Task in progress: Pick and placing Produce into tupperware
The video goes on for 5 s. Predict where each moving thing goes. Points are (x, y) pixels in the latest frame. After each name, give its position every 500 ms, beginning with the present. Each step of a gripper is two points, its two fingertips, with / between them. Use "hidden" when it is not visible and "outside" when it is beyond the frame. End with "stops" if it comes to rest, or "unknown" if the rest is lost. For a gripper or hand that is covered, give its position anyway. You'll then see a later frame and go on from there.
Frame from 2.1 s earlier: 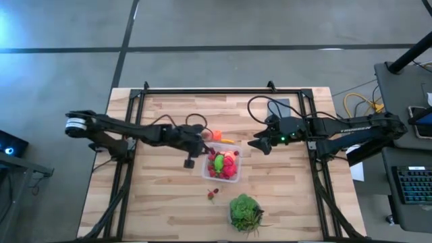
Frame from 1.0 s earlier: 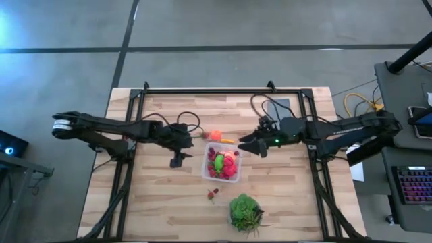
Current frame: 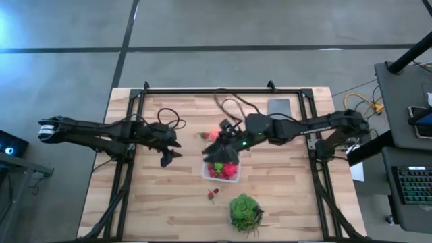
robot's left gripper: (181, 146)/(182, 154) (179, 151)/(182, 157) (179, 152)/(180, 159) (180, 152)/(179, 160) stops
robot's right gripper: (205, 159)/(203, 152) (228, 180)/(230, 167) (220, 186)/(222, 173) (218, 195)/(221, 183) (216, 204)/(213, 194) (214, 198)/(212, 188) (215, 197)/(215, 188) stops

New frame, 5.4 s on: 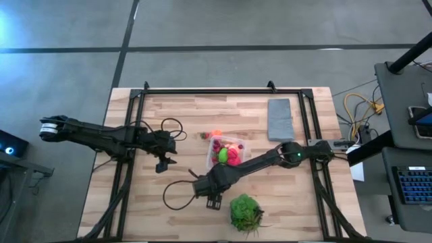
robot's left gripper: (177, 153)/(177, 162) (177, 153)/(177, 162) (177, 153)/(177, 162) (177, 153)/(177, 162) (177, 153)/(177, 162) (177, 153)/(177, 162) (177, 153)/(177, 162) (177, 153)/(177, 162) (183, 158)/(181, 166) (196, 175)/(191, 183) (208, 184)/(203, 192)
robot's right gripper: (215, 194)/(217, 185) (218, 198)/(219, 189) (216, 195)/(217, 186) (216, 193)/(216, 188) (215, 189)/(215, 187) (210, 188)/(210, 187) (224, 155)/(225, 154) (216, 153)/(222, 148) (214, 162)/(220, 157) (226, 177)/(234, 172) (232, 192)/(239, 186)

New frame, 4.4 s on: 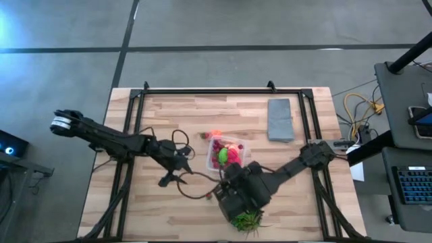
robot's left gripper: (192, 174)/(187, 182) (206, 182)/(201, 190) (212, 189)/(207, 197) (211, 191)/(206, 199) (211, 192)/(206, 200) (212, 192)/(207, 200) (213, 193)/(208, 201) (212, 195)/(206, 202) (211, 196)/(208, 200) (214, 168)/(213, 173) (218, 147)/(218, 152)
robot's right gripper: (225, 176)/(233, 170) (231, 190)/(238, 184) (235, 196)/(242, 190) stops

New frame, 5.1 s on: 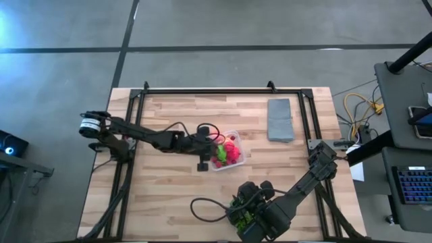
clear plastic tub of produce: (225, 151) (225, 151) (225, 151) (225, 151) (225, 152) (224, 157) (223, 162) (221, 167) stops
dark red cherry: hidden hidden (213, 148) (213, 148) (213, 149) (213, 152) (213, 155) (211, 159) stops
small red berry with stem: hidden hidden (214, 143) hidden (214, 145) (215, 148) (216, 152) (213, 157) stops
robot's left gripper: (218, 148)/(218, 152) (217, 141)/(218, 153) (200, 138)/(201, 143) (187, 143)/(187, 143) (180, 131)/(180, 131) (182, 133)/(182, 133) (184, 133)/(184, 133) (185, 132)/(185, 132) (189, 128)/(189, 129) (197, 132)/(197, 141) (206, 129)/(206, 138)
robot's right gripper: (234, 195)/(242, 189) (232, 189)/(240, 184) (228, 151)/(229, 150) (235, 124)/(235, 124) (233, 123)/(233, 123) (230, 128)/(230, 128) (226, 145)/(226, 145) (214, 143)/(214, 143) (217, 132)/(218, 132) (233, 136)/(241, 130) (256, 132)/(269, 130)

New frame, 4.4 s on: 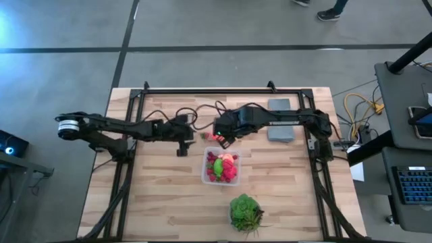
strawberry with green leaves: (205, 136) (205, 136) (205, 137) (205, 137) (205, 137) (209, 135) (210, 140) (211, 151) (211, 159) stops
robot's left gripper: (196, 131)/(196, 139) (204, 128)/(204, 136) (207, 129)/(207, 137) (205, 132)/(206, 140) (206, 133)/(207, 138) (209, 128)/(209, 133) (211, 145)/(210, 150) (212, 151)/(211, 159) (216, 131)/(215, 141) (211, 123)/(212, 133) (211, 119)/(213, 129)
robot's right gripper: (230, 134)/(237, 128) (252, 131)/(264, 129) (267, 134)/(279, 134) (268, 135)/(281, 134) (269, 135)/(281, 135) (268, 135)/(281, 135) (268, 135)/(280, 135) (266, 138)/(278, 137) (266, 138)/(278, 137) (265, 138)/(276, 137) (258, 135)/(270, 133)

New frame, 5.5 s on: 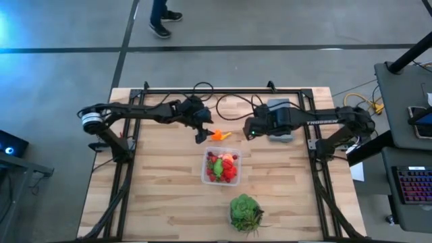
small orange fruit: (216, 135) (216, 135) (216, 135) (217, 134) (216, 134) (215, 133) (215, 129) (215, 138) (215, 151) (213, 160) (211, 168)
robot's left gripper: (213, 122)/(214, 132) (216, 127)/(216, 136) (216, 128)/(216, 138) (218, 128)/(218, 138) (218, 130)/(218, 139) (219, 128)/(219, 137) (218, 126)/(218, 134) (216, 120)/(216, 129) (218, 145)/(219, 154) (216, 164)/(216, 173) (213, 160)/(215, 173)
robot's right gripper: (254, 126)/(264, 122) (255, 118)/(266, 115) (257, 112)/(268, 110) (257, 112)/(268, 110) (258, 113)/(269, 110) (258, 113)/(269, 110) (258, 113)/(269, 110) (258, 114)/(269, 112) (255, 123)/(266, 119) (253, 133)/(262, 127) (250, 133)/(259, 126)

